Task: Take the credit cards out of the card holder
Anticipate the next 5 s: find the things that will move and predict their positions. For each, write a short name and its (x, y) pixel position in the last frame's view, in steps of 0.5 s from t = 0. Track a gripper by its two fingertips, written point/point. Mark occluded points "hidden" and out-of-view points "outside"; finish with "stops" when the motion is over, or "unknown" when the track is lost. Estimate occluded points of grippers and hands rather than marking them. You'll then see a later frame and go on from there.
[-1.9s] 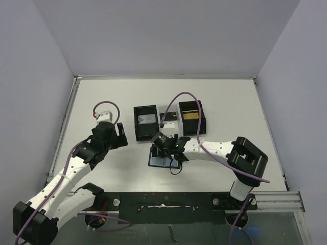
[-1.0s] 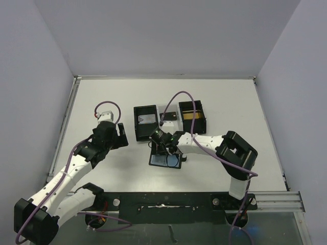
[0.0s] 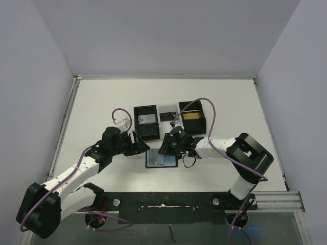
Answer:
robot's left gripper: (142, 149)/(150, 148) (154, 159)/(162, 158) (161, 161)/(167, 160) (171, 160)/(176, 159) (145, 142)/(153, 140) (122, 146)/(131, 142) (121, 147)/(131, 142) (129, 149)/(138, 146) (143, 153)/(149, 151) (152, 157)/(157, 156) (155, 160)/(160, 159)
robot's right gripper: (159, 152)/(162, 153) (158, 153)/(161, 153) (159, 151)/(163, 152) (171, 145)/(179, 148) (158, 143)/(166, 144) (149, 153)/(161, 152) (150, 154)/(159, 153) (153, 152)/(161, 152) stops

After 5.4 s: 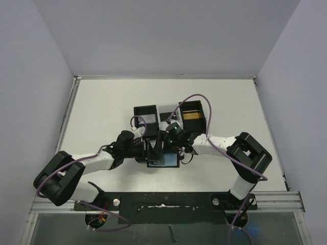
robot's left gripper: (156, 159)/(160, 158) (158, 158)/(163, 157) (169, 159)/(174, 159) (154, 153)/(160, 152) (158, 155)/(163, 154) (164, 156)/(166, 155) (165, 157)/(166, 157) (164, 157)/(164, 157) (162, 157)/(162, 157) stops
robot's right gripper: (154, 151)/(162, 152) (158, 143)/(171, 145) (171, 141)/(184, 145) (167, 144)/(172, 146) (169, 153)/(173, 154) (168, 153)/(172, 154) (168, 153)/(172, 154) (168, 153)/(171, 154) (168, 153)/(171, 154) (169, 154)/(172, 154) (163, 154)/(167, 155)

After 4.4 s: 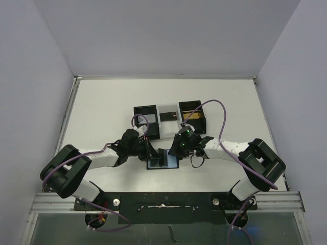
black credit card: (163, 157) (163, 157) (161, 156) (158, 153) (154, 145) (161, 141) (161, 141) (161, 140) (162, 140) (163, 139) (174, 124)
robot's left gripper: (161, 157)/(161, 157) (161, 157)/(161, 157) (163, 159)/(164, 159) (159, 155)/(159, 155) (154, 146)/(154, 146) (161, 143)/(161, 143) (162, 143)/(162, 143) (161, 142)/(161, 142) (160, 142)/(160, 142) (160, 142)/(160, 142) (153, 139)/(158, 140)
robot's right gripper: (169, 154)/(172, 154) (163, 153)/(167, 154) (164, 155)/(167, 156) (167, 154)/(171, 155) (165, 139)/(175, 141) (163, 136)/(168, 136) (160, 138)/(161, 137) (161, 138)/(161, 138) (163, 137)/(163, 137) (163, 139)/(163, 139) (169, 131)/(169, 131)

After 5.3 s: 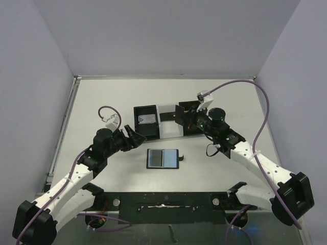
black credit card: (180, 115) hidden hidden hidden hidden hidden hidden hidden hidden (168, 115) (168, 115)
robot's left gripper: (138, 140)/(146, 138) (132, 144)/(141, 140) (131, 145)/(141, 142) (131, 145)/(140, 142) (130, 144)/(140, 141) (131, 145)/(140, 142) (132, 145)/(141, 142) (134, 146)/(142, 143) (136, 146)/(145, 143) (142, 149)/(148, 146) (146, 152)/(151, 151)
robot's right gripper: (179, 115)/(179, 115) (173, 121)/(173, 121) (170, 113)/(170, 113) (166, 111)/(166, 111) (167, 111)/(167, 111) (167, 113)/(167, 112) (165, 115)/(167, 109) (165, 116)/(167, 110) (166, 113)/(170, 106) (161, 134)/(165, 134) (156, 151)/(159, 152)

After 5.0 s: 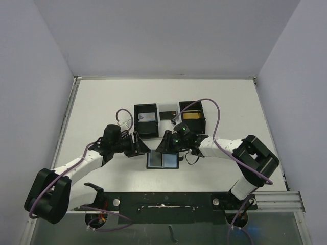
robot's left gripper: (146, 152)/(151, 151) (152, 155)/(156, 154) (154, 155)/(158, 155) (153, 156)/(156, 156) (154, 157)/(155, 157) (154, 159)/(154, 159) (155, 158)/(155, 158) stops
robot's right gripper: (156, 151)/(159, 152) (158, 154)/(161, 155) (159, 155)/(161, 156) (160, 155)/(163, 156) (160, 155)/(163, 156) (161, 153)/(165, 154) (162, 156)/(164, 156) (162, 155)/(165, 156) (162, 156)/(166, 157) (165, 156)/(165, 156) (167, 154)/(167, 154)

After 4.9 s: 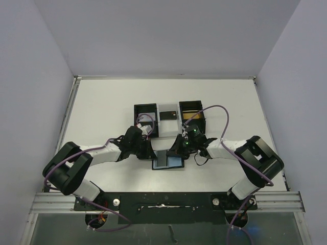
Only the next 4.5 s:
black credit card: (162, 159) (165, 159) (168, 160) (170, 161) (172, 161) stops
robot's left gripper: (157, 158)/(157, 158) (157, 159)/(157, 159) (157, 158)/(158, 158) (165, 155)/(167, 155) (166, 157)/(166, 157) (167, 157)/(167, 157) (167, 158)/(168, 158) (168, 159)/(170, 160) (168, 162)/(168, 162) (168, 162)/(168, 162)
robot's right gripper: (166, 155)/(166, 155) (171, 155)/(171, 155) (173, 158)/(173, 158) (175, 158)/(175, 158) (176, 158)/(176, 158) (176, 156)/(178, 157) (175, 156)/(178, 157) stops

